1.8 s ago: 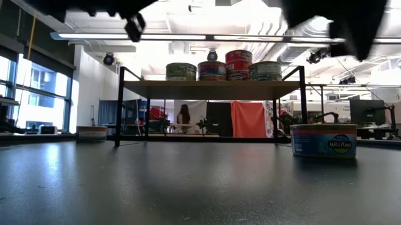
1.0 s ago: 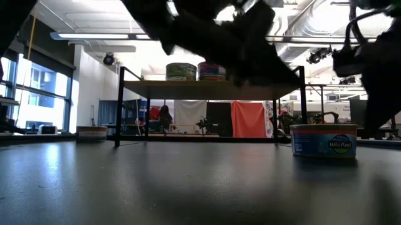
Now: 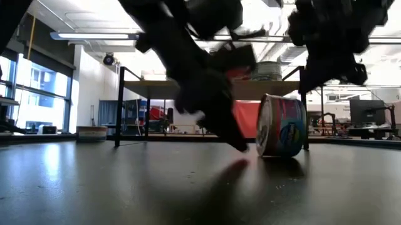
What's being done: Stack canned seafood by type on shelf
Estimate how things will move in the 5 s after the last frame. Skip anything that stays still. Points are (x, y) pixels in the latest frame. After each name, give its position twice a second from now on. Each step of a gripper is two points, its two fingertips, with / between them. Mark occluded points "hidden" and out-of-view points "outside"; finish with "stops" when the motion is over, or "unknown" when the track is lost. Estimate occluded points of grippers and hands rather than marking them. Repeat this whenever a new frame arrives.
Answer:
blue tuna can: (281, 126) (280, 126) (277, 126) (274, 127) (273, 126) (272, 126) (254, 107) (231, 72) (207, 35) (235, 23) (218, 25)
left gripper: (245, 151)/(248, 148) (176, 118)/(179, 115) (137, 104)/(141, 101) (124, 101)/(128, 97) (115, 98)/(120, 95) (113, 98)/(118, 94) (113, 98)/(119, 94) (117, 94)/(122, 90) (121, 89)/(125, 86) (123, 88)/(128, 84) (124, 86)/(129, 83)
right gripper: (300, 91)/(303, 94) (253, 9)/(258, 7) (239, 29)/(242, 31) (252, 66)/(277, 69) (248, 92)/(289, 98) (244, 118)/(293, 117) (241, 100)/(272, 98) (224, 63)/(245, 66) (204, 26)/(219, 33) (232, 8)/(246, 19) (218, 12)/(229, 25)

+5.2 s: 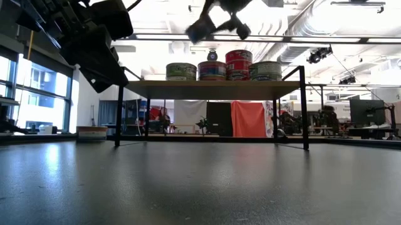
blue tuna can: (200, 29) (205, 41) (209, 46) (208, 48) (205, 51) (208, 52) (209, 52) (207, 52) (207, 52) (210, 54) (212, 55)
left gripper: (125, 86)/(129, 83) (124, 86)/(128, 83) (123, 87)/(127, 84) (123, 87)/(127, 84) (124, 87)/(128, 84) (124, 87)/(128, 84) (124, 88)/(128, 85) (125, 88)/(129, 85) (126, 88)/(130, 85) (126, 88)/(130, 85) (139, 53)/(140, 51)
right gripper: (202, 19)/(211, 32) (204, 29)/(212, 47) (207, 34)/(215, 49) (205, 37)/(214, 51) (203, 40)/(213, 54) (203, 42)/(217, 57) (203, 42)/(219, 58) (204, 41)/(218, 58) (204, 42)/(219, 58) (205, 40)/(224, 55) (206, 26)/(228, 41)

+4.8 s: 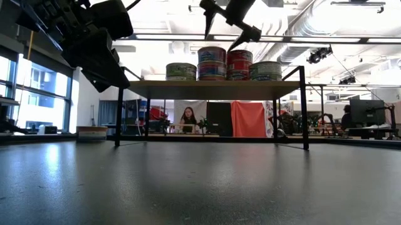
blue tuna can: (212, 55) (212, 55) (212, 55) (212, 55) (212, 55) (214, 55) (218, 54) stops
blue tuna can: (91, 134) (91, 134) (91, 134) (91, 134) (86, 134) (71, 134) (52, 134) (16, 136) (1, 139) (81, 140) (162, 141)
wooden shelf with cans: (212, 100) (212, 100) (212, 100) (212, 100) (212, 100) (214, 100) (220, 99) (225, 98) stops
left gripper: (126, 88)/(130, 85) (158, 0)/(155, 0) (100, 68)/(102, 65) (95, 104)/(98, 102) (85, 125)/(87, 124) (66, 128)/(69, 126) (48, 128)/(51, 126) (0, 126)/(4, 124) (0, 117)/(0, 116) (68, 110)/(69, 107) (136, 102)/(138, 99)
right gripper: (206, 39)/(227, 52) (206, 8)/(228, 26) (289, 30)/(300, 35) (304, 56)/(310, 60) (306, 66)/(310, 70) (296, 59)/(300, 63) (291, 56)/(296, 60) (290, 56)/(295, 60) (294, 57)/(300, 60) (306, 88)/(313, 92) (318, 119)/(326, 123)

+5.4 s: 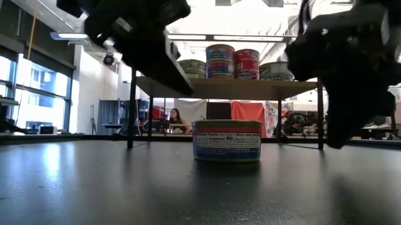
blue tuna can: (227, 141) (225, 138) (224, 135) (222, 131) (193, 124) (185, 124) (185, 125) (189, 125) (192, 125) (191, 62) (211, 22)
left gripper: (190, 96)/(193, 92) (192, 105)/(195, 101) (194, 114)/(198, 111) (197, 124)/(200, 120) (160, 145)/(164, 141) (126, 93)/(130, 90) (104, 50)/(108, 46) (93, 28)/(98, 24) (95, 12)/(99, 8) (101, 3)/(105, 1) (107, 7)/(111, 3)
right gripper: (328, 144)/(336, 149) (304, 135)/(311, 140) (280, 126)/(285, 130) (257, 117)/(260, 121) (219, 61)/(222, 64) (192, 24)/(196, 28) (180, 39)/(188, 42) (179, 82)/(194, 82) (186, 111)/(205, 118) (188, 56)/(203, 67) (203, 18)/(212, 28)

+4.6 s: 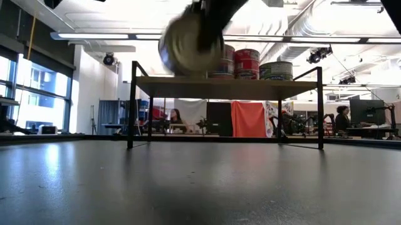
blue tuna can: (191, 46) (216, 16) (221, 22) (219, 36) stops
left gripper: (103, 2)/(106, 0) (108, 8)/(112, 4) (111, 8)/(114, 4) (110, 9)/(113, 5) (110, 10)/(113, 6) stops
right gripper: (187, 41)/(202, 52) (207, 13)/(215, 22) (217, 17)/(224, 31) (218, 27)/(224, 43) (218, 27)/(225, 44) (218, 27)/(225, 44) (217, 27)/(224, 44) (220, 25)/(225, 41) (219, 25)/(223, 42) (217, 26)/(221, 38) (212, 24)/(216, 27)

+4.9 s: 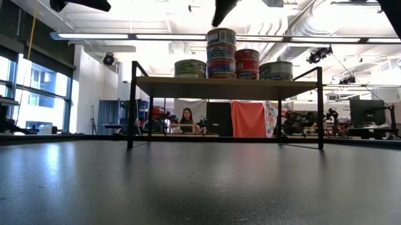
left gripper: (108, 12)/(112, 7) outside outside outside (109, 41)/(108, 37) (105, 55)/(104, 51) (104, 61)/(104, 58) stops
right gripper: (212, 24)/(216, 27) outside outside outside (287, 0)/(284, 3) (308, 9)/(300, 30) (326, 24)/(313, 54) (332, 44)/(314, 61) (331, 58)/(313, 69) (323, 60)/(310, 74) (323, 59)/(310, 75)

